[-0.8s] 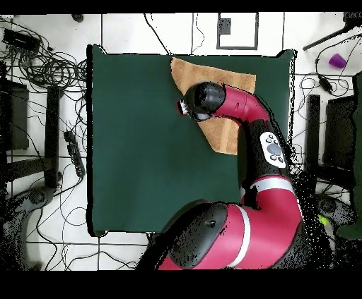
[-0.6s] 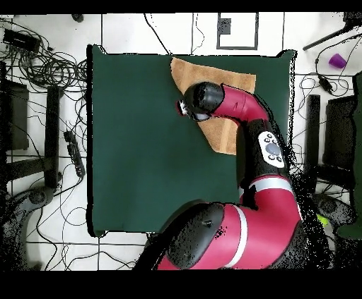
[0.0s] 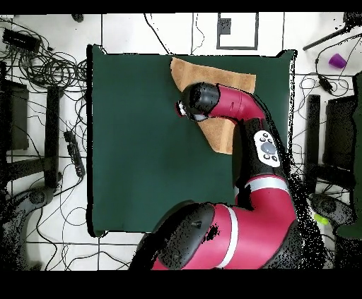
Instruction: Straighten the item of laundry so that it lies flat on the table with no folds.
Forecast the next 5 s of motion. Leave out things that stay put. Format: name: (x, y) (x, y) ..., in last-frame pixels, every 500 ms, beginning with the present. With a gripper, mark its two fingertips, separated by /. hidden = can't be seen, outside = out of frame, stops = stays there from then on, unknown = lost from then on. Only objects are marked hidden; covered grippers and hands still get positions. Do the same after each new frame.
gripper: (182, 109)/(192, 106) (188, 108)/(188, 108) (187, 108)/(187, 108) (180, 108)/(180, 108) (167, 116)/(167, 116) (172, 110)/(172, 110) (171, 109)/(180, 108) (171, 109)/(181, 107) (171, 108)/(181, 107) (161, 101)/(172, 101) (184, 100)/(195, 99)

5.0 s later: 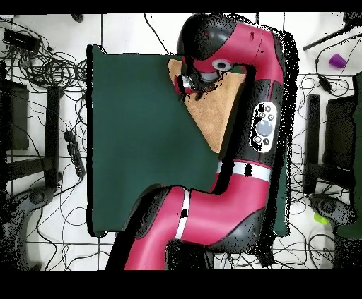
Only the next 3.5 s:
tan towel: (215, 103) (215, 103) (215, 103) (215, 103) (214, 103) (212, 103) (210, 103) (207, 103)
gripper: (183, 100)/(195, 99) (200, 107)/(211, 104) (202, 100)/(212, 96) (198, 94)/(209, 90) (184, 100)/(193, 98) (175, 100)/(184, 99) (173, 100)/(183, 99) (167, 102)/(177, 99)

